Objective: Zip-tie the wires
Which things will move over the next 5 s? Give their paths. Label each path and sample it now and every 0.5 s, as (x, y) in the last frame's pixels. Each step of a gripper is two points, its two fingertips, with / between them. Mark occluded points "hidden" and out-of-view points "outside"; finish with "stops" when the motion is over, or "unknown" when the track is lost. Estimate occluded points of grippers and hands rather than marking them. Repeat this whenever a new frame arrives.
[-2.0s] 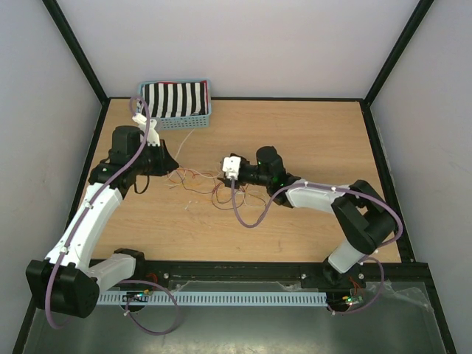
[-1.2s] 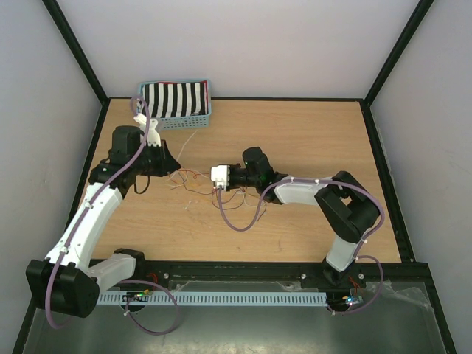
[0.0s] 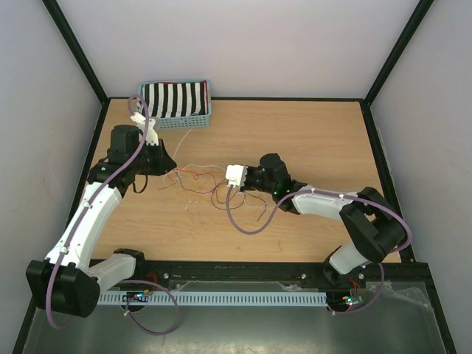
white zip tie: (178, 148) (179, 148) (181, 148) (183, 148) (182, 150) (181, 153) (179, 156) (178, 157) stops
robot's right gripper: (233, 173)/(233, 173) (224, 181)/(226, 170) (207, 178)/(208, 170) (199, 175)/(200, 167) (194, 180)/(194, 172) (194, 177)/(194, 177) (205, 170)/(205, 170) (211, 166)/(211, 166) (223, 161)/(223, 161) (231, 161)/(231, 161) (236, 168)/(236, 168)

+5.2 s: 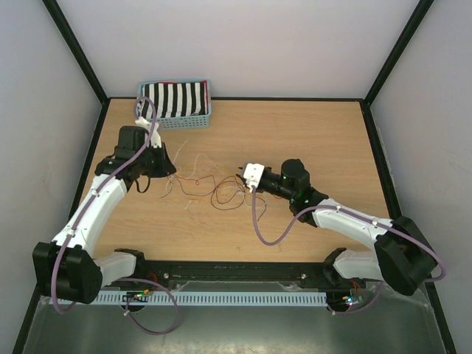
bundle of coloured wires: (220, 188) (221, 188) (222, 188) (223, 188) (225, 189) (226, 189) (226, 188) (226, 187) (227, 187) (230, 188) (232, 188)
white zip tie: (176, 157) (179, 155) (183, 152) (187, 150) (190, 150) (190, 148) (189, 143) (186, 137) (188, 135) (194, 142) (196, 144)
robot's left gripper: (173, 169)/(175, 169) (177, 169)/(178, 169) (179, 167)/(181, 167) (182, 166)/(183, 166) (184, 167)/(186, 168) (186, 167)/(188, 167) (187, 167)/(189, 168) (187, 161)/(189, 161) (192, 164)/(193, 164) (191, 169)/(193, 169) (185, 171)/(199, 174)
robot's right gripper: (236, 174)/(238, 168) (222, 161)/(227, 150) (207, 164)/(215, 162) (196, 170)/(205, 170) (187, 156)/(195, 156) (183, 153)/(188, 154) (185, 152)/(185, 152) (183, 143)/(183, 143) (187, 139)/(187, 139) (191, 147)/(191, 147) (194, 147)/(194, 147)

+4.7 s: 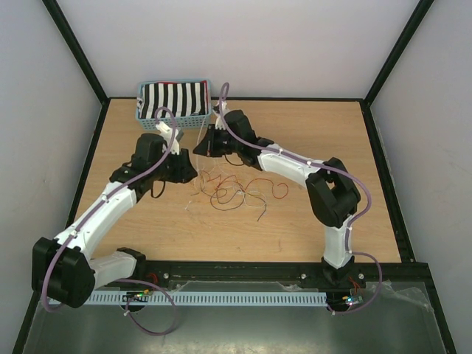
white zip tie: (198, 146) (195, 143) (195, 142) (195, 141) (197, 140) (199, 139) (201, 140) (202, 140) (202, 142) (202, 148) (189, 161)
robot's left gripper: (186, 171)/(197, 173) (187, 169)/(200, 172) (192, 164)/(200, 165) (196, 161)/(199, 161) (200, 161)/(201, 161) (202, 160)/(204, 160) (204, 162)/(206, 163) (205, 165)/(206, 165) (206, 167)/(208, 168) (205, 169)/(207, 169) (185, 182)/(186, 182)
robot's right gripper: (194, 151)/(194, 151) (193, 146)/(193, 146) (193, 146)/(193, 146) (192, 146)/(192, 146) (194, 144)/(194, 144) (197, 142)/(197, 142) (199, 144)/(199, 144) (200, 145)/(200, 145) (201, 141)/(201, 141) (200, 142)/(200, 142) (229, 122)/(241, 121)

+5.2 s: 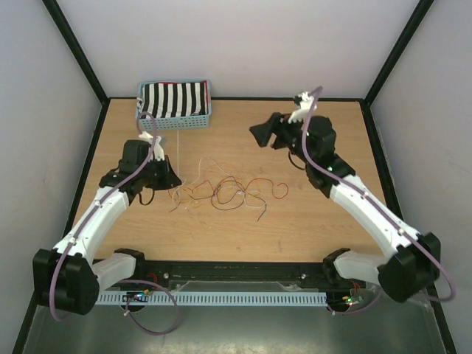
bundle of coloured wires: (225, 190) (220, 189) (209, 187) (199, 185) (199, 184) (199, 182) (203, 180) (210, 177) (217, 174) (218, 173) (221, 172)
white zip tie: (178, 159) (159, 159) (157, 148) (156, 136) (157, 137) (158, 138) (160, 147) (163, 161) (166, 175) (168, 180) (173, 180)
robot's left gripper: (180, 182)/(181, 182) (167, 180)/(167, 180) (165, 158)/(165, 158) (162, 154)/(163, 154) (164, 155)/(164, 155) (164, 155)/(165, 155) (169, 169)/(170, 169) (171, 179)/(172, 179) (169, 187)/(170, 186) (172, 190)/(173, 190) (169, 191)/(177, 189)
robot's right gripper: (251, 128)/(268, 125) (267, 158)/(287, 153) (235, 193)/(247, 168) (217, 214)/(221, 188) (210, 209)/(216, 186) (212, 198)/(218, 182) (238, 176)/(245, 169) (258, 160)/(267, 156) (265, 156)/(275, 153) (259, 159)/(275, 151) (262, 149)/(283, 142)

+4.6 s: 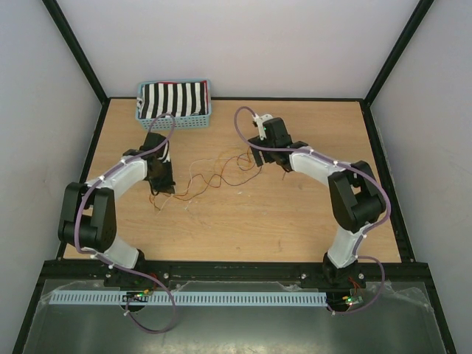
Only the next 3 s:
white zip tie: (169, 181) (174, 179) (177, 179) (178, 179) stops
robot's left gripper: (172, 191)/(173, 191) (167, 190)/(179, 187) (152, 180)/(175, 173) (132, 165)/(155, 155) (120, 166)/(145, 158) (141, 176)/(165, 177) (138, 166)/(163, 166)
robot's right gripper: (259, 157)/(276, 150) (269, 147)/(291, 140) (284, 147)/(306, 143) (308, 170)/(331, 170) (303, 169)/(325, 168) stops

